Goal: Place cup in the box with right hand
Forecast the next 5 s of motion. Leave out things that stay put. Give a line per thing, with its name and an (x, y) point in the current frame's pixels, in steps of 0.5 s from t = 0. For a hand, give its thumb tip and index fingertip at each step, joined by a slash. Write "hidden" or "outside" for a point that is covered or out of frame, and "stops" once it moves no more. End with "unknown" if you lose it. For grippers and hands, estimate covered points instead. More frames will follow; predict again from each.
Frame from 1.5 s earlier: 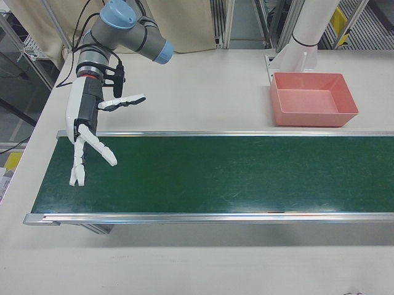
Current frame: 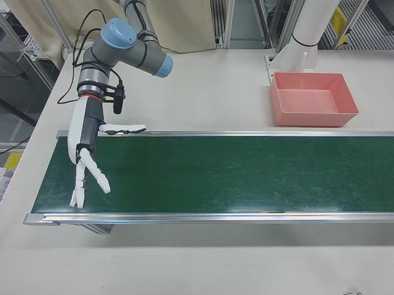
blue plastic cup: hidden hidden hidden hidden hidden hidden hidden (305, 165) (255, 165) (228, 160) (211, 154)
robot hand: (146, 128)/(108, 192) (151, 133)/(116, 194) (156, 137)/(123, 197) (162, 137)/(133, 197) (169, 136)/(144, 197) (175, 137)/(153, 197) (181, 137)/(162, 197) (189, 137)/(173, 197) (200, 138)/(187, 196) (203, 136)/(196, 188) (202, 133)/(204, 176)

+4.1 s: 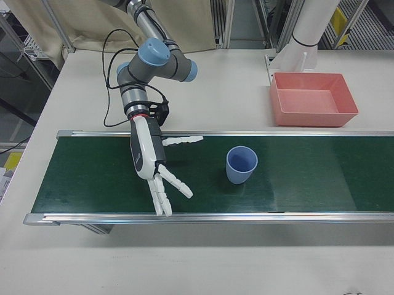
blue plastic cup: (241, 165) (223, 158) (206, 152) (206, 137) (263, 91) (289, 73) (311, 59) (320, 63) (306, 93) (304, 91) (303, 90)
robot hand: (203, 138)/(191, 196) (202, 135)/(198, 184) (201, 133)/(206, 172) (212, 120)/(227, 151) (259, 74)/(289, 102) (288, 57)/(317, 85) (314, 44)/(340, 74) (330, 32)/(354, 65) (318, 29)/(339, 69) (258, 51)/(257, 104) (198, 72)/(175, 139)

